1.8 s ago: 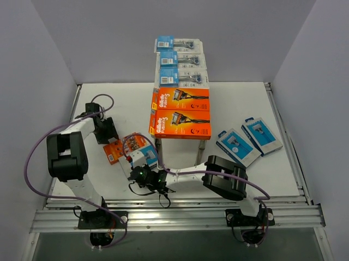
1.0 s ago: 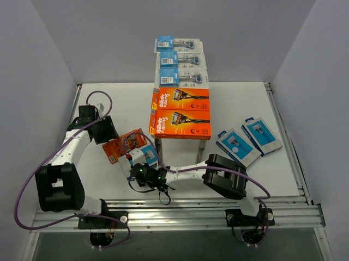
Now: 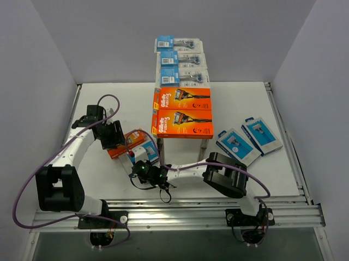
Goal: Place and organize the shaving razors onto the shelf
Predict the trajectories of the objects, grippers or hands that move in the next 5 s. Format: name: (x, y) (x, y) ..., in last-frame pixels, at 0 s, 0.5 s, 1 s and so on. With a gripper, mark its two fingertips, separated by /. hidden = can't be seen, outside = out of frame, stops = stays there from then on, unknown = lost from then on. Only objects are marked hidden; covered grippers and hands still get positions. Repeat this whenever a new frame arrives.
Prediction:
orange Gillette razor box: (126, 144) (126, 144) (127, 144) (127, 144) (127, 144) (127, 144) (127, 144) (126, 143) (114, 134) (103, 124) (111, 122)
robot's left gripper: (117, 148)/(127, 144) (107, 147)/(117, 139) (108, 161)/(115, 145) (111, 166)/(114, 149) (109, 163)/(111, 146) (110, 162)/(111, 146) (111, 161)/(112, 144) (114, 157)/(113, 145) (105, 145)/(105, 141) (88, 134)/(89, 130) (96, 128)/(97, 124)
robot's right gripper: (139, 173)/(139, 173) (140, 174)/(142, 172) (140, 176)/(144, 174) (140, 178)/(147, 173) (138, 180)/(148, 173) (138, 180)/(148, 173) (138, 180)/(148, 173) (138, 180)/(148, 173) (138, 181)/(148, 173) (136, 185)/(146, 176) (136, 196)/(142, 191)

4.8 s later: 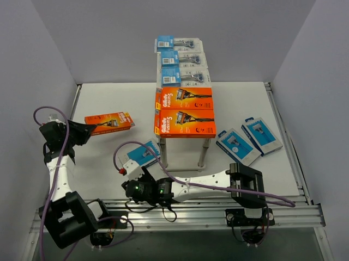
orange Gillette razor box: (109, 123) (117, 120) (126, 117) (133, 116) (141, 108) (149, 105) (156, 102) (164, 98) hidden hidden hidden
robot's left gripper: (93, 129)/(95, 125) (100, 125)/(101, 122) (110, 119)/(111, 116) (118, 117)/(119, 114) (127, 108)/(128, 105) (135, 104)/(137, 102) (142, 100)/(143, 97) (151, 98)/(152, 95) (158, 94)/(159, 91) (162, 97)/(163, 94) (162, 96)/(163, 93)
robot's right gripper: (134, 191)/(142, 184) (145, 212)/(145, 212) (178, 213)/(178, 213) (193, 210)/(193, 210) (206, 192)/(206, 192) (222, 166)/(222, 166) (233, 134)/(233, 134) (220, 101)/(221, 102) (203, 93)/(204, 95) (192, 96)/(194, 97) (191, 97)/(194, 99)

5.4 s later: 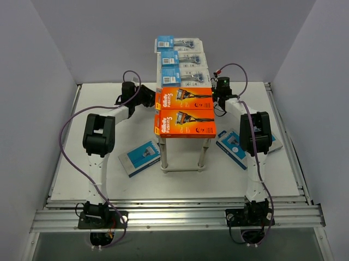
robot's left gripper: (162, 98)/(163, 95) (160, 100)/(166, 90) (153, 105)/(161, 96) (150, 105)/(160, 97) (150, 101)/(160, 93) (150, 100)/(159, 92) (149, 100)/(159, 92) (143, 102)/(153, 94) (123, 118)/(136, 109) (114, 136)/(129, 128) (116, 135)/(131, 130)
robot's right gripper: (191, 97)/(191, 97) (193, 97)/(193, 97) (195, 96)/(195, 96) (196, 95)/(196, 95) (196, 94)/(196, 94) (196, 94)/(196, 94) (195, 92)/(199, 94) (199, 94)/(205, 99) (213, 98)/(219, 104) (223, 114)/(232, 119) (234, 131)/(250, 140)

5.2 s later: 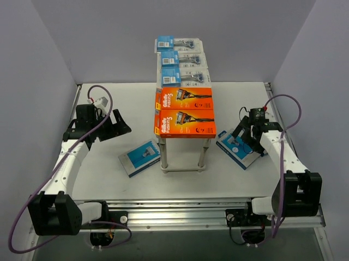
blue Harry's razor box: (238, 148) (238, 148) (238, 148) (234, 142) (233, 140) (232, 138) stops
robot's right gripper: (236, 138)/(252, 149) (236, 151)/(251, 163) (238, 150)/(251, 164) (235, 142)/(247, 155) (235, 142)/(246, 155) (230, 146)/(241, 158) (219, 145)/(229, 155) (221, 132)/(232, 143) (236, 129)/(248, 139) (239, 135)/(253, 145) (236, 135)/(249, 145)

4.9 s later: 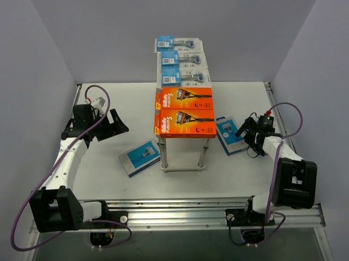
blue Harry's razor box: (231, 136) (230, 135) (229, 134) (229, 134) (229, 134) (224, 131) (218, 123) (215, 118) stops
robot's right gripper: (237, 135)/(250, 145) (224, 143)/(236, 153) (224, 139)/(237, 148) (234, 132)/(247, 142) (233, 133)/(245, 143) (219, 136)/(230, 145) (207, 125)/(217, 133) (200, 112)/(209, 120) (230, 101)/(237, 110) (234, 100)/(238, 104) (231, 106)/(233, 108)

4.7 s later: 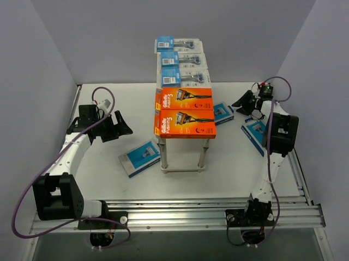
blue Harry's razor box: (214, 115) (214, 115) (209, 113) (211, 115) (216, 122) (216, 128) (216, 128) (216, 128) (217, 128) (219, 128) (221, 128)
robot's right gripper: (233, 105)/(236, 108) (230, 106)/(232, 108) (229, 109)/(229, 109) (233, 111)/(233, 111) (239, 118)/(239, 118) (237, 121)/(243, 127) (233, 130)/(242, 138) (233, 130)/(240, 137) (232, 129)/(236, 133) (233, 129)/(234, 130) (237, 129)/(239, 130)

